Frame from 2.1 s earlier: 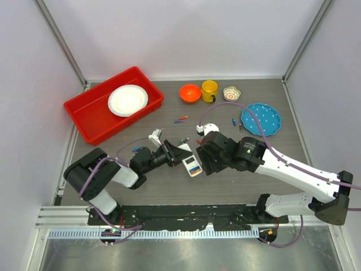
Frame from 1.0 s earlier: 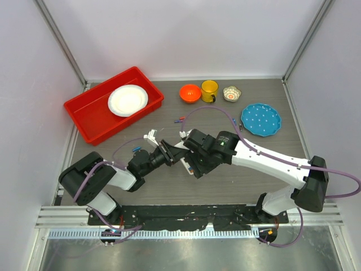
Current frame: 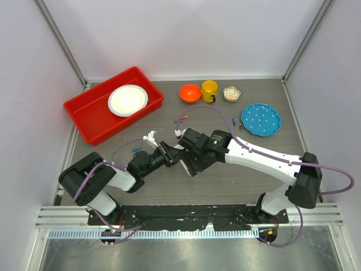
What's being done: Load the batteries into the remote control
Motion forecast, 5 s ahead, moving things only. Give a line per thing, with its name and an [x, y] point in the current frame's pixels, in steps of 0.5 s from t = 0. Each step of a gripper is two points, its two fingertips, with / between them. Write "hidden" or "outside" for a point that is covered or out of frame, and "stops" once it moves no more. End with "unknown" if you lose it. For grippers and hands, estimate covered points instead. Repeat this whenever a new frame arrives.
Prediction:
robot's left gripper: [188, 153]/[189, 152] [188, 152]/[189, 151] [188, 152]/[189, 151] [189, 154]/[190, 153] [190, 154]/[191, 153] [190, 154]/[191, 153] [193, 154]/[194, 153] [196, 153]/[197, 152] [195, 152]/[196, 152] [194, 151]/[194, 150] [192, 149]/[193, 149]
robot's right gripper: [192, 173]/[201, 167] [192, 173]/[201, 167] [192, 174]/[201, 167] [193, 175]/[202, 168] [193, 175]/[203, 169] [193, 175]/[203, 169] [195, 175]/[205, 169] [198, 174]/[207, 168] [199, 173]/[208, 167] [199, 171]/[208, 165] [198, 169]/[207, 162]

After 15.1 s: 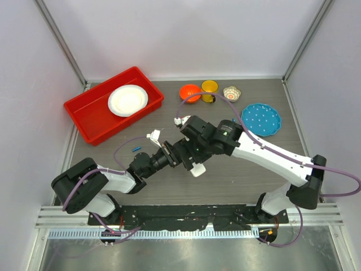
robot's right gripper: [186, 165]/[202, 154] [200, 150]/[215, 148] [195, 159]/[206, 157] [194, 168]/[201, 165] [194, 171]/[199, 169] [194, 171]/[197, 171] [195, 171]/[197, 171] [192, 167]/[195, 167] [190, 162]/[193, 162] [189, 162]/[192, 162] [191, 165]/[192, 165]

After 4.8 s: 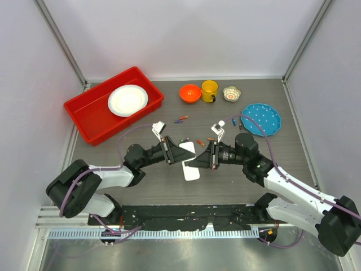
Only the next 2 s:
white remote control: [190, 161] [195, 159] [230, 140] [230, 143] [230, 146]
robot's left gripper: [195, 154]/[195, 154] [190, 150]/[190, 148] [160, 149]/[168, 144] [146, 159]/[156, 152] [144, 163]/[157, 156]
robot's right gripper: [190, 165]/[190, 165] [196, 162]/[197, 162] [231, 146]/[234, 146] [233, 152]/[236, 151] [221, 150]/[233, 148]

